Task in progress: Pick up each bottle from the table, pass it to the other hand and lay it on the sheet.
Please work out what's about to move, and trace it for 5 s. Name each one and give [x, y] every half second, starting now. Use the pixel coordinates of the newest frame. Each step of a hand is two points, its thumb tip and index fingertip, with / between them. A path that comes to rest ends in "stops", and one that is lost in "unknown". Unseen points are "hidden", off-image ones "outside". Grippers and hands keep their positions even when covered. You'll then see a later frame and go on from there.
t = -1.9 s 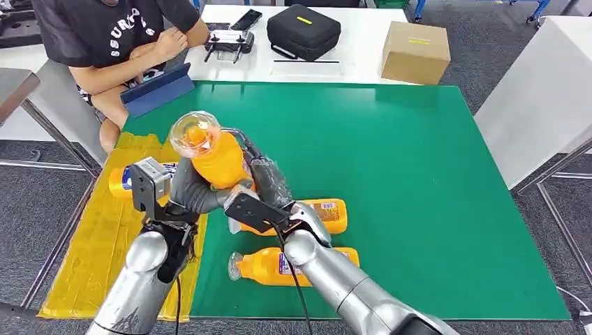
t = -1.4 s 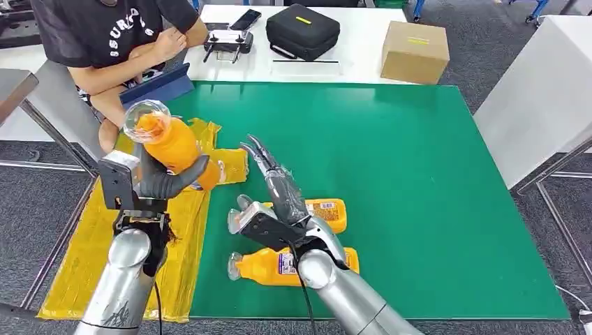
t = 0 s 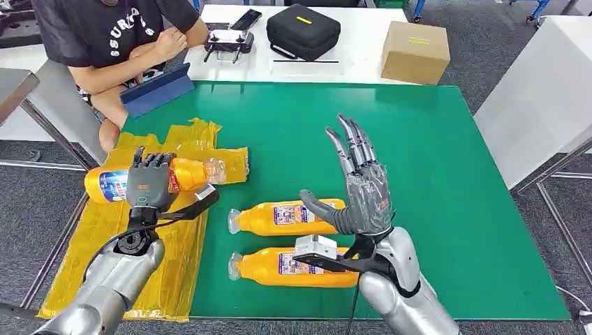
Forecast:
orange detergent bottle: [152, 180] [148, 194] [150, 192] stops
orange detergent bottle: [166, 177] [166, 170] [170, 158] [173, 146] [177, 135] stops
left robot hand: [185, 192]/[172, 155] [183, 204]/[171, 159] [194, 201]/[185, 158] [205, 199]/[198, 156] [203, 205]/[201, 153] [207, 213]/[195, 150] [210, 212]/[192, 149] [211, 211]/[188, 149] [209, 209]/[185, 147] stops
right robot hand: [302, 192]/[327, 129] [302, 198]/[317, 134] [322, 193]/[330, 137] [342, 189]/[343, 139] [356, 182]/[355, 143] [357, 178]/[352, 146] [333, 200]/[324, 159] [315, 214]/[305, 168] [306, 216]/[301, 172] [300, 221]/[299, 179] [295, 227]/[295, 188]

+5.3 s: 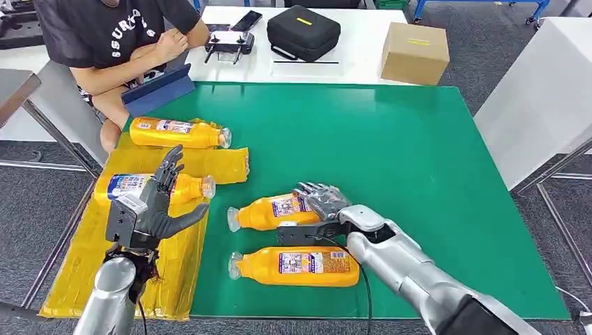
orange detergent bottle: [286, 210] [287, 210] [288, 209] [294, 171] [282, 142] [258, 144] [261, 150] [264, 148] [264, 146] [249, 146] [235, 146]
left robot hand: [206, 205]/[181, 145] [206, 205]/[180, 145] [205, 205]/[180, 145] [206, 206]/[181, 146] [225, 205]/[201, 142] [259, 193]/[236, 130] [276, 174]/[247, 119] [284, 167]/[255, 122] [288, 161]/[259, 125] [275, 158]/[246, 123] [262, 156]/[233, 121]
right robot hand: [292, 227]/[294, 190] [292, 227]/[296, 190] [292, 227]/[298, 191] [302, 203]/[313, 163] [291, 186]/[308, 143] [257, 190]/[280, 149] [245, 195]/[277, 161] [250, 191]/[281, 160] [252, 188]/[283, 158] [246, 189]/[270, 151] [240, 189]/[258, 144]
human hand on the left: [176, 30]/[186, 37] [161, 49]/[169, 57] [145, 69]/[151, 77] [140, 70]/[146, 79] [130, 80]/[133, 91] [118, 96]/[120, 108] [119, 94]/[128, 102] [120, 90]/[132, 98] [121, 91]/[132, 99] [118, 111]/[123, 123] [115, 132]/[114, 147]

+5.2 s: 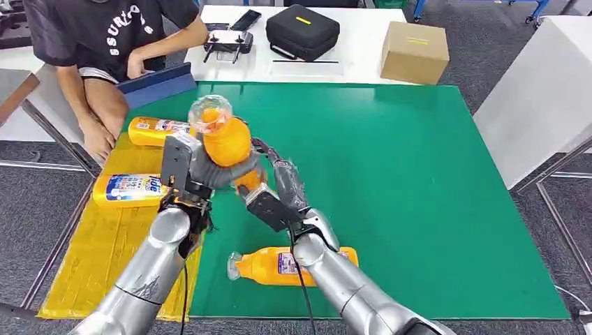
orange detergent bottle: [229, 146] [200, 156] [170, 165] [141, 175] [154, 170] [175, 160] [195, 150] stops
left robot hand: [257, 155]/[228, 120] [231, 166]/[207, 130] [204, 177]/[187, 140] [178, 188]/[166, 150] [186, 185]/[179, 147] [187, 183]/[186, 138] [186, 180]/[185, 133] [187, 170]/[164, 119] [184, 170]/[147, 120] [177, 176]/[133, 131] [173, 181]/[127, 138]
right robot hand: [238, 190]/[253, 141] [258, 203]/[269, 149] [278, 216]/[284, 158] [298, 230]/[299, 167] [295, 237]/[293, 175] [291, 248]/[285, 188] [294, 252]/[287, 193] [309, 255]/[299, 198] [320, 264]/[308, 208] [329, 278]/[313, 220] [327, 287]/[313, 224]

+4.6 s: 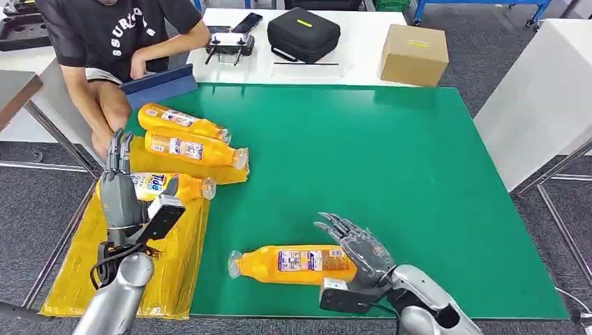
orange detergent bottle: [296, 267] [296, 267] [296, 267] [294, 260] [293, 253] [291, 248] [306, 212] [315, 151] [286, 132] [272, 125] [271, 132]
left robot hand: [176, 178]/[130, 133] [172, 182]/[127, 140] [172, 182]/[128, 141] [172, 183]/[127, 141] [172, 184]/[126, 142] [172, 185]/[125, 143] [185, 189]/[140, 144] [224, 197]/[190, 137] [263, 198]/[240, 123] [278, 188]/[253, 109] [279, 187]/[253, 108]
right robot hand: [331, 280]/[314, 223] [326, 289]/[313, 224] [319, 290]/[306, 233] [318, 284]/[308, 232] [317, 278]/[311, 230] [316, 274]/[313, 229] [324, 246]/[332, 201] [320, 199]/[345, 156] [279, 186]/[307, 148] [251, 178]/[285, 146] [251, 181]/[285, 149]

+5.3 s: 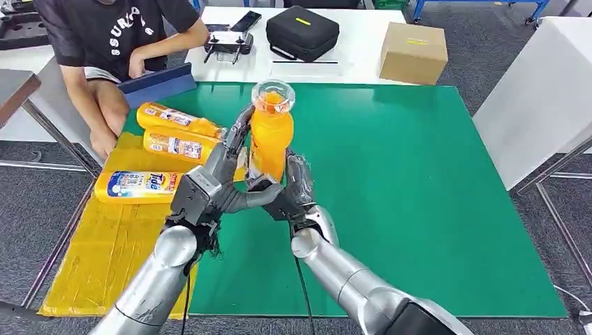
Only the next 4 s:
orange detergent bottle: [271, 136] [276, 137] [284, 134] [296, 124] [308, 115] [319, 108] [331, 103] [299, 119] [268, 136]
left robot hand: [280, 187]/[253, 107] [285, 188]/[259, 107] [288, 188]/[263, 107] [288, 187]/[265, 109] [288, 187]/[267, 111] [285, 188]/[264, 114] [279, 189]/[257, 119] stops
right robot hand: [251, 183]/[285, 151] [254, 183]/[290, 154] [258, 178]/[298, 153] [265, 167]/[308, 145] [273, 157]/[319, 138] [280, 149]/[330, 133] [288, 142]/[340, 129] [264, 161]/[313, 139] [248, 181]/[288, 148]

